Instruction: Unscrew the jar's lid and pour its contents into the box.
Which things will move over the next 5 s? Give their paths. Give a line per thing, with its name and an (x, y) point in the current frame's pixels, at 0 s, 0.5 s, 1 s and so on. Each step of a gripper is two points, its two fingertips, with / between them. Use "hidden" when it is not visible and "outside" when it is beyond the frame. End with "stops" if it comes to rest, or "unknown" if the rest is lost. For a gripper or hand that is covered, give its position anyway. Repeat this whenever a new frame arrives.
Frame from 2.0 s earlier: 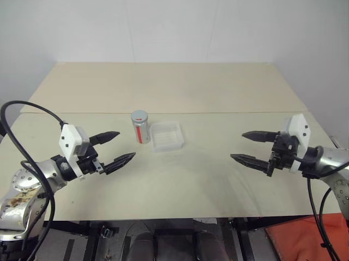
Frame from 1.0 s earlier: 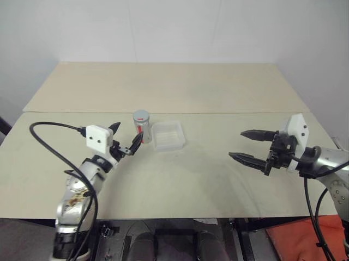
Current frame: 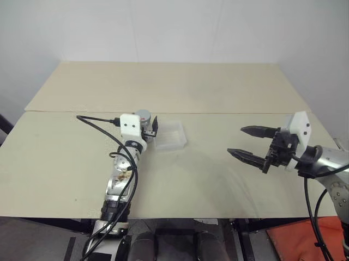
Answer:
silver jar with red stripe: (143, 128) (146, 132) (150, 137) (154, 141) (172, 143) (179, 145) (184, 147) (181, 147) (178, 146) stops
grey lid with red mark: (141, 116) (144, 119) (148, 123) (152, 127) (171, 130) (178, 132) (184, 134) (181, 134) (178, 133) (177, 132) (177, 130)
left gripper: (134, 114)/(156, 115) (140, 119)/(158, 125) (146, 122)/(160, 133) (153, 126)/(162, 141) (173, 128)/(180, 144) (180, 130)/(187, 147) (185, 132)/(191, 151) (183, 131)/(188, 150) (180, 131)/(186, 150) (178, 130)/(184, 149) (178, 129)/(184, 147)
right gripper: (240, 129)/(227, 150) (230, 124)/(217, 146) (217, 118)/(205, 141) (204, 111)/(193, 137) (188, 116)/(180, 140) (182, 119)/(176, 140) (177, 123)/(173, 142) (177, 118)/(172, 141) (178, 114)/(171, 140) (174, 109)/(162, 135) (171, 110)/(158, 134)

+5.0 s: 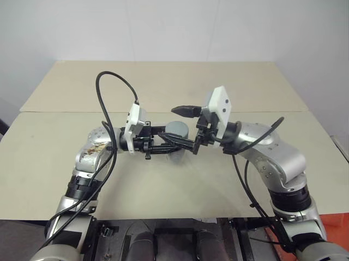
grey lid with red mark: (177, 130) (171, 130) (174, 129) (179, 126) (178, 125) (176, 126) (176, 127) (178, 128) (178, 128) (178, 128) (185, 125)
right gripper: (171, 110)/(158, 134) (182, 114)/(170, 139) (192, 108)/(180, 133) (177, 107)/(165, 132) (180, 110)/(169, 134) (193, 109)/(182, 133) (195, 116)/(184, 140) (183, 113)/(172, 139) (178, 114)/(167, 137) (177, 117)/(168, 135) (183, 115)/(175, 131)

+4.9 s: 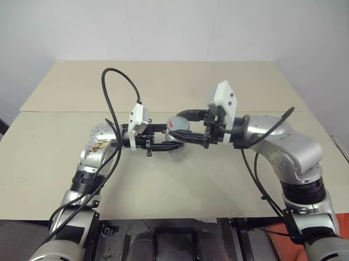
silver jar with red stripe: (177, 141) (159, 135) (150, 129) (137, 103) (155, 108) (159, 108) (152, 105) (146, 101) (137, 116) (137, 125) (137, 127)
grey lid with red mark: (178, 125) (212, 123) (216, 148) stops
left gripper: (179, 127)/(184, 144) (160, 120)/(166, 136) (151, 114)/(159, 129) (145, 93)/(150, 107) (159, 106)/(166, 113) (161, 106)/(169, 113) (153, 98)/(163, 107) (145, 90)/(157, 102) (131, 104)/(146, 110) (129, 115)/(146, 121) (127, 127)/(145, 136)
right gripper: (176, 115)/(168, 133) (212, 117)/(202, 126) (218, 141)/(206, 150) (220, 138)/(209, 156) (216, 133)/(206, 152) (215, 129)/(204, 148) (215, 127)/(204, 147) (215, 126)/(204, 145) (216, 125)/(206, 145) (218, 126)/(207, 146) (219, 129)/(208, 150)

